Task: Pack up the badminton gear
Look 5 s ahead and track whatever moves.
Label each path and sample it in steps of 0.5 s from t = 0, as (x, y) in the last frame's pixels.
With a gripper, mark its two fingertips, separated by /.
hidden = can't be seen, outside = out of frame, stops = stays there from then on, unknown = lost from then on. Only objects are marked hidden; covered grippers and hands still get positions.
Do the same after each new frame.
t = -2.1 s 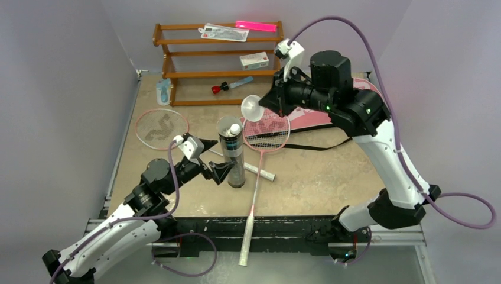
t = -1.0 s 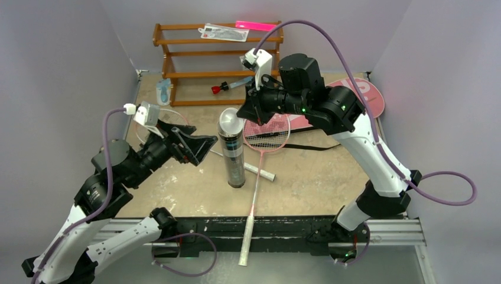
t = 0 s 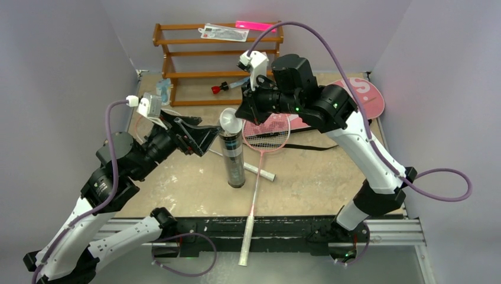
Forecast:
robot's left gripper: (203, 117)/(221, 126) (207, 116)/(224, 123) (210, 116)/(221, 119) (211, 116)/(222, 119) (215, 116)/(225, 119) (217, 115)/(228, 118) stops
robot's right gripper: (236, 113)/(236, 113) (236, 113)/(237, 113) (236, 115)/(238, 112) (233, 118)/(241, 110) (230, 120)/(240, 110) (231, 116)/(243, 103) (231, 129)/(244, 112) (230, 128)/(244, 112) (238, 113)/(245, 108) (240, 113)/(243, 111) (237, 112)/(238, 112)

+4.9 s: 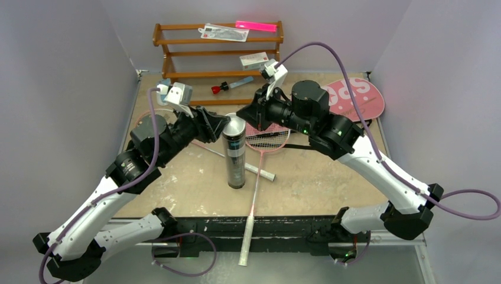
white tube lid: (234, 125) (233, 126) (231, 127) (232, 127) (233, 127) (233, 127) (232, 128) (231, 127) (240, 118) (267, 94) (294, 74)
black shuttlecock tube: (235, 153) (234, 154) (233, 155) (234, 155) (234, 155) (234, 155) (234, 155) (233, 154) (243, 150) (272, 139) (300, 130)
robot's left gripper: (218, 113)/(229, 117) (217, 114)/(229, 117) (218, 113)/(229, 117) (220, 113)/(231, 117) (220, 113)/(231, 117) (221, 112)/(232, 116) (219, 112)/(231, 116) (207, 94)/(225, 102) (165, 106)/(187, 108) (156, 119)/(178, 120) (196, 133)/(215, 138)
robot's right gripper: (237, 112)/(238, 111) (235, 115)/(235, 115) (233, 117)/(234, 117) (236, 118)/(238, 116) (235, 119)/(239, 116) (234, 125)/(253, 103) (235, 164)/(246, 139) (226, 167)/(236, 143) (228, 160)/(236, 143) (230, 119)/(244, 103) (290, 119)/(307, 115)

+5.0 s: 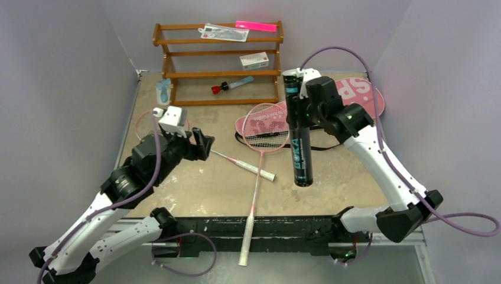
white tube lid: (292, 72) (302, 87) hidden hidden hidden hidden hidden hidden hidden hidden hidden
black shuttlecock tube: (298, 129) (306, 142) (314, 149) (319, 165) (317, 172) (321, 182) (331, 193) (336, 197) stops
pink badminton racket: (258, 180) (258, 180) (258, 180) (258, 180) (258, 180) (261, 167) (269, 153) (276, 153) (287, 149) (298, 145) (305, 152)
robot's left gripper: (194, 132)/(213, 137) (225, 157)/(242, 162) (242, 174)/(255, 181) (246, 182)/(258, 189) (250, 190)/(260, 196) (255, 185)/(256, 186) (257, 169)/(258, 170) (268, 169)/(269, 170) (281, 162)/(282, 163) (270, 146)/(279, 153) (254, 127)/(265, 138)
robot's right gripper: (288, 119)/(305, 114) (297, 131)/(314, 128) (315, 130)/(329, 135) (326, 151)/(336, 162) (328, 159)/(339, 174) (325, 144)/(339, 157) (294, 146)/(302, 148) (280, 150)/(285, 152) (282, 148)/(283, 149) (289, 154)/(289, 154) (300, 158)/(300, 158)

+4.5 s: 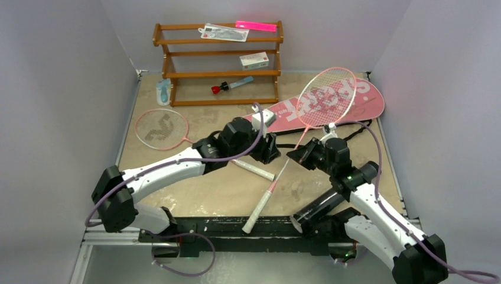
pink badminton racket: (297, 145) (305, 152) (312, 158) (312, 160) (312, 160) (308, 164) (298, 179) (293, 192) (289, 201) (288, 200) (292, 193)
pink racket bag: (317, 107) (317, 107) (317, 107) (317, 107) (317, 106) (316, 107) (311, 107) (308, 106) (306, 105) (308, 103) (309, 103)
robot's left gripper: (270, 146)/(280, 153) (254, 127)/(265, 138) (264, 120)/(269, 131) (264, 125)/(268, 135) (266, 125)/(269, 131) (265, 118)/(266, 118) (260, 115)/(261, 115) (261, 112)/(262, 112) (259, 108)/(260, 109) (262, 102)/(263, 102) (255, 113)/(261, 120)
robot's right gripper: (289, 154)/(289, 154) (300, 158)/(300, 158) (302, 165)/(303, 165) (302, 167)/(303, 167) (302, 167)/(302, 167) (299, 171)/(299, 171) (292, 178)/(292, 179) (289, 189)/(289, 189) (288, 192)/(288, 192) (287, 192)/(287, 192) (289, 182)/(289, 182)

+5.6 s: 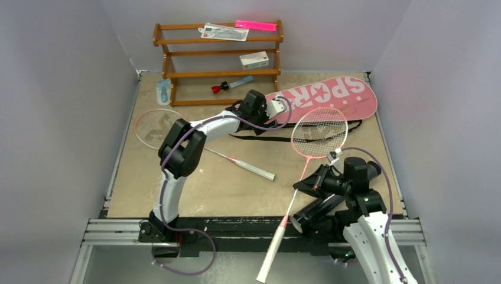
pink badminton racket: (296, 191) (296, 190) (297, 190) (297, 190) (297, 190) (296, 189) (295, 188) (295, 188) (293, 186) (286, 195) (279, 197)
pink racket bag: (309, 103) (308, 102) (307, 100) (305, 99) (305, 99) (305, 97) (306, 97) (304, 97) (295, 104) (292, 106) (290, 111)
robot's left gripper: (257, 112)/(265, 128) (260, 110)/(267, 126) (260, 106)/(263, 112) (259, 99)/(265, 109) (266, 102)/(271, 114) (263, 99)/(267, 108) (269, 97)/(273, 109) (272, 99)/(273, 100) (266, 96)/(267, 97) (268, 101)/(269, 102) (262, 112)/(263, 113)
robot's right gripper: (294, 186)/(294, 186) (294, 185)/(294, 185) (294, 186)/(294, 186) (294, 185)/(294, 186) (294, 185)/(294, 186) (293, 185)/(293, 185) (293, 183)/(293, 184) (292, 183)/(292, 184) (290, 181)/(290, 181) (282, 194)/(282, 194) (275, 186)/(275, 186)

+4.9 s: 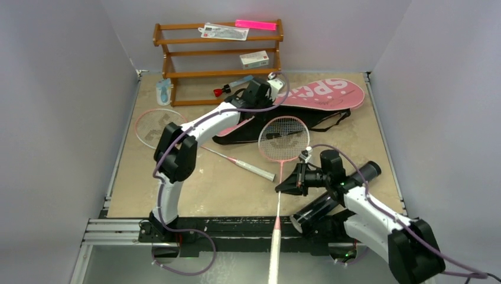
pink badminton racket: (279, 201) (281, 171) (284, 141) (285, 137) (283, 139) (280, 139) (278, 139) (270, 140) (262, 141) (267, 147) (274, 152)
pink racket bag: (290, 110) (288, 118) (285, 125) (284, 130) (289, 133) (287, 137) (284, 141) (273, 145) (262, 149) (266, 152) (272, 155)
robot's left gripper: (264, 111)/(265, 111) (257, 130)/(258, 130) (267, 138)/(268, 139) (271, 153)/(272, 154) (276, 156)/(276, 157) (280, 161)/(280, 161) (266, 156)/(266, 157) (251, 135)/(251, 135) (248, 140)/(249, 141) (249, 145)/(250, 145) (262, 165)/(263, 166)
robot's right gripper: (275, 189)/(276, 189) (284, 152)/(284, 152) (282, 133)/(282, 133) (286, 128)/(286, 129) (286, 129)/(286, 130) (287, 118)/(290, 121) (285, 115)/(294, 121) (297, 134)/(306, 132) (288, 158)/(301, 165) (282, 152)/(287, 157) (295, 144)/(296, 144)

